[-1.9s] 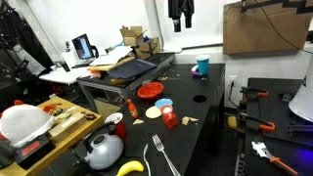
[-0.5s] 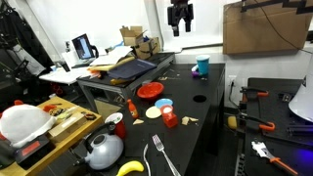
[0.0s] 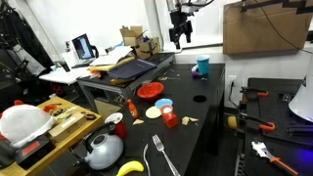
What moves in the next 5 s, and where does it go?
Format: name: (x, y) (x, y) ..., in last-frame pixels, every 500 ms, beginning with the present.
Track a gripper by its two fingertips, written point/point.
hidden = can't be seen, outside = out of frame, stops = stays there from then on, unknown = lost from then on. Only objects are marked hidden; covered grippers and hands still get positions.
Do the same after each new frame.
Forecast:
blue plastic cup: (203, 65) (203, 65) (203, 65) (203, 65) (203, 65) (202, 64) (196, 61) (190, 57) (180, 57) (167, 64) (155, 73)
gripper: (188, 43)/(179, 49) (194, 52)/(185, 58) (199, 51)/(190, 57) (202, 55)/(194, 60) (203, 58)/(195, 64) (201, 63)/(197, 66) (197, 61)/(196, 62) (190, 55)/(190, 55) (178, 54)/(177, 54) (164, 61)/(164, 62) (151, 70)/(150, 71)

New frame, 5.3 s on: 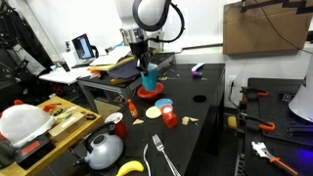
blue plastic cup: (149, 77) (147, 87) (144, 95) (139, 106) (136, 114) (136, 117) stops
gripper: (146, 75)/(146, 76) (145, 84)/(145, 84) (142, 92)/(142, 93) (136, 104)/(136, 105) (134, 113)/(134, 114) (135, 116)/(135, 117) (132, 106)/(133, 116) (131, 82)/(132, 94) (135, 66)/(134, 76) (144, 59)/(139, 69) (153, 54)/(145, 63)

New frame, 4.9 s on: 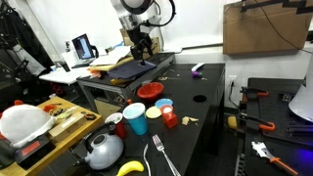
gripper: (150, 55)/(143, 65) (160, 51)/(152, 60) (167, 51)/(157, 58) (172, 52)/(160, 58) (183, 55)/(171, 61) (192, 61)/(182, 67) (201, 65)/(193, 71) (206, 65)/(198, 72) (205, 66)/(198, 73) (206, 67)/(201, 74) (199, 70)/(195, 76)

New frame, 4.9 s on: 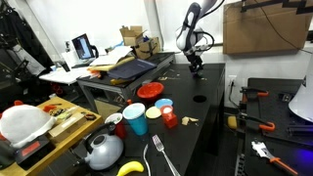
purple toy eggplant: (197, 74) (197, 75) (197, 75) (198, 75) (198, 75) (198, 75) (198, 75) (196, 75) (183, 78) (171, 81) (167, 83)
gripper: (202, 69)/(197, 76) (194, 74)/(192, 78) (192, 76)/(192, 77) (193, 75)/(191, 77) (193, 71)/(190, 77) (198, 73)/(194, 78) (200, 75)/(197, 79) (197, 75)/(196, 78) (183, 76)/(182, 79) (171, 80)/(170, 83) (165, 84)/(165, 87)

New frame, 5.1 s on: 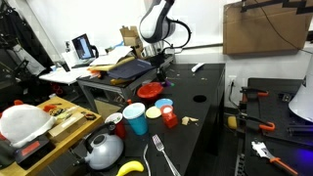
purple toy eggplant: (166, 84) (170, 85) (173, 87) (170, 89) (166, 97) (166, 109) (166, 119) (169, 123) (172, 127) (173, 132) (174, 135)
gripper: (166, 85)/(165, 87) (169, 86)/(169, 88) (172, 89)/(171, 91) (169, 90)/(169, 92) (164, 99)/(165, 101) (165, 111)/(165, 116) (164, 122)/(164, 127) (168, 125)/(167, 130) (173, 130)/(173, 135) (174, 134)/(175, 140) (169, 128)/(170, 140)

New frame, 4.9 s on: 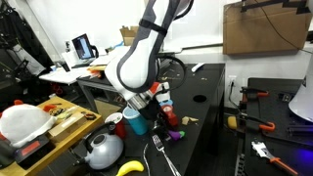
small red teacup: (167, 110) (164, 112) (161, 114) (158, 116) stops
gripper: (172, 131)/(173, 141) (159, 113)/(158, 125) (149, 88)/(142, 95) (148, 70)/(139, 75) (159, 61)/(148, 66) (168, 62)/(156, 68) (167, 73)/(156, 80) (167, 86)/(157, 96) (164, 94)/(158, 104) (159, 98)/(157, 108) (155, 103)/(157, 113)

